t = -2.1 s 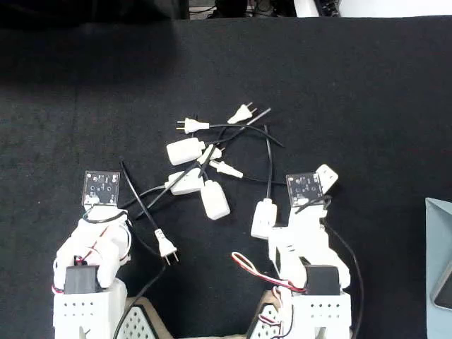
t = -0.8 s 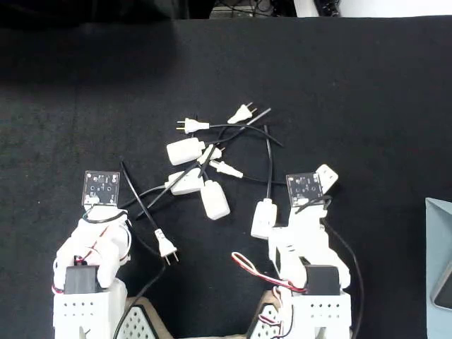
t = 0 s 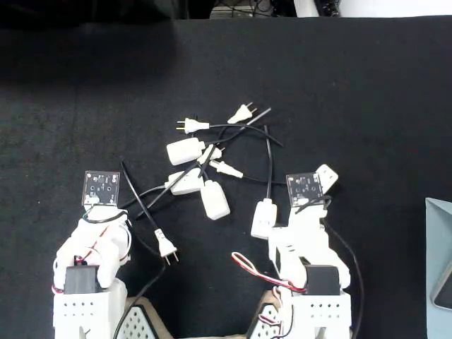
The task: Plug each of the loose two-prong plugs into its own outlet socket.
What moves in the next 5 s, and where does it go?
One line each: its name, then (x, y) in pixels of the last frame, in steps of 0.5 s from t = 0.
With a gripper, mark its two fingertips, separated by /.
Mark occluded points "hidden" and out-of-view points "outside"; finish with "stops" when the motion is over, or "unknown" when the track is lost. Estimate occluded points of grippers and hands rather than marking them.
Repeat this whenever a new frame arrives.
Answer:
left gripper: (105, 212)/(112, 212) (105, 212)/(112, 212) (103, 194)/(115, 193) (94, 202)/(106, 201) (88, 208)/(101, 208) (89, 206)/(114, 204) stops
right gripper: (298, 213)/(305, 213) (298, 213)/(305, 213) (298, 213)/(305, 213) (305, 183)/(313, 183) (313, 160)/(322, 160) (323, 161)/(335, 163) (296, 152)/(310, 153) (253, 138)/(268, 134) (220, 159)/(235, 150) (219, 167)/(234, 157) (227, 144)/(238, 139)

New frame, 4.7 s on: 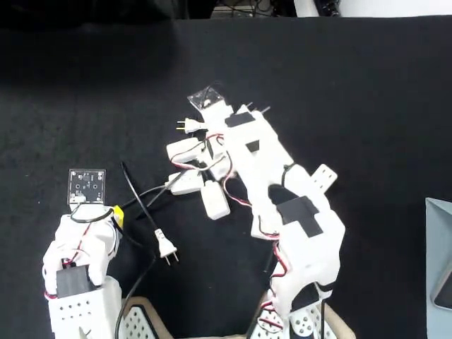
right gripper: (221, 165)/(232, 158) (232, 130)/(243, 126) (254, 111)/(265, 112) (284, 128)/(294, 135) (298, 148)/(308, 152) (297, 156)/(308, 152) (295, 161)/(302, 149) (292, 165)/(299, 152) (286, 172)/(295, 161) (280, 179)/(291, 169) (277, 184)/(289, 174)

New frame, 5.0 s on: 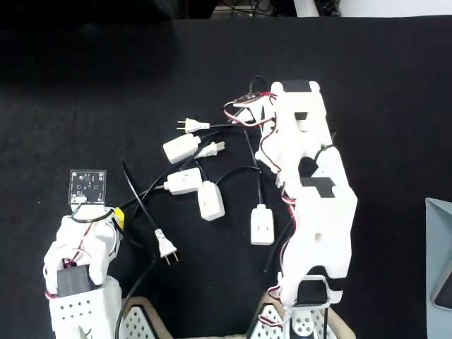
white two-prong plug with black cord: hidden (282, 191) (281, 191) (280, 193) (281, 195) (284, 196) (287, 196) (291, 197) hidden hidden (189, 180)
left gripper: (90, 208)/(117, 208) (90, 208)/(117, 208) (90, 208)/(117, 208) (90, 208)/(117, 208) (90, 208)/(117, 208) (90, 208)/(117, 208) (90, 208)/(117, 208) (90, 208)/(117, 208) (93, 196)/(120, 194) (96, 178)/(123, 174) (113, 156)/(140, 153)
right gripper: (278, 184)/(289, 174) (278, 192)/(289, 183) (277, 196)/(289, 186) (276, 197)/(287, 188) (276, 198)/(288, 189) (280, 199)/(292, 190) (283, 200)/(294, 191) (287, 201)/(298, 192) (275, 190)/(286, 183) (254, 174)/(267, 169) (207, 180)/(219, 173)

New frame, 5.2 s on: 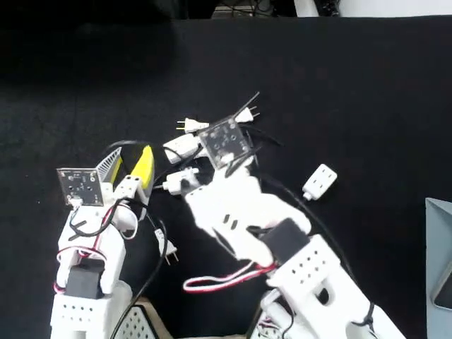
white two-prong plug with black cord: (189, 180) (192, 200) (223, 191) (261, 174) (295, 160) (302, 160) (309, 160) stops
white outlet socket with black cord: hidden hidden hidden hidden (211, 201) (207, 201) (187, 203) (177, 200) (172, 200) (181, 210) (197, 224)
white outlet socket with black cord: (183, 182) (183, 182) (183, 182) (183, 182) (183, 182) hidden hidden hidden hidden hidden (156, 177)
left gripper: (121, 148)/(148, 146) (149, 158)/(178, 163) (152, 169)/(182, 176) (149, 180)/(180, 188) (157, 186)/(187, 195) (187, 191)/(210, 194) (175, 192)/(194, 195) (165, 193)/(185, 200) (164, 194)/(182, 205) (175, 201)/(194, 214) (190, 213)/(210, 226)
right gripper: (187, 185)/(198, 177) (190, 205)/(200, 197) (220, 196)/(231, 189) (256, 179)/(269, 175) (290, 165)/(302, 163) (297, 164)/(309, 164) (302, 164)/(315, 165) stops

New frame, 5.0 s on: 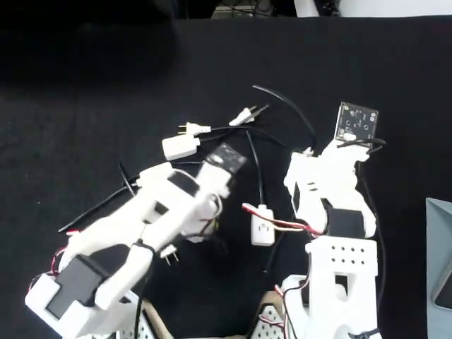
white two-prong plug with black cord: (309, 160) (309, 160) (309, 160) (309, 160) (309, 160) (309, 160) (309, 160) (309, 160) (305, 160) (228, 180) (186, 198)
white outlet socket with black cord: (197, 224) (179, 217) (176, 215) (179, 216) (195, 220) hidden hidden (187, 209) stops
white two-prong plug with black cord: hidden (221, 165) (221, 165) (223, 165) (235, 170) (250, 159) (255, 142) (256, 140) (256, 140) hidden (256, 140)
left gripper: (190, 213)/(210, 226) (172, 198)/(192, 206) (166, 194)/(188, 202) (171, 204)/(191, 215) (190, 209)/(208, 223) (202, 200)/(221, 214) (188, 184)/(207, 199) (183, 196)/(201, 210) (158, 189)/(182, 198) (76, 202)/(108, 199) (72, 211)/(101, 207)
right gripper: (302, 164)/(315, 165) (302, 164)/(315, 165) (302, 164)/(315, 165) (302, 164)/(315, 165) (302, 164)/(315, 165) (302, 164)/(315, 165) (302, 164)/(315, 165) (302, 164)/(315, 165) (299, 164)/(311, 164) (224, 187)/(235, 180) (183, 205)/(193, 196)

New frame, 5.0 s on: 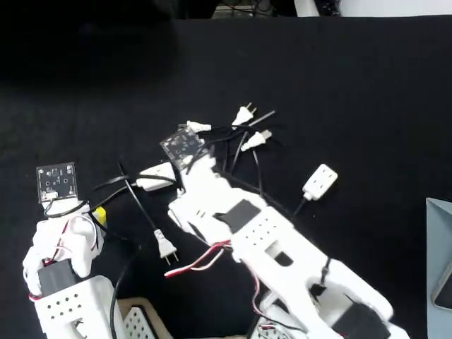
white two-prong plug with black cord: (186, 198) (181, 203) (179, 205) (180, 207) (184, 212) (184, 213) hidden hidden (217, 110) hidden (173, 72)
white outlet socket with black cord: (187, 209) hidden hidden hidden (187, 212) (186, 214) (184, 215) hidden (228, 105) hidden (190, 78)
right gripper: (183, 205)/(193, 196) (178, 209)/(188, 200) (176, 210)/(186, 201) (177, 212)/(187, 203) (181, 217)/(190, 207) (179, 218)/(188, 208) (179, 210)/(188, 200) (192, 180)/(201, 170) (214, 110)/(224, 102) (208, 85)/(222, 78) (205, 76)/(227, 69)

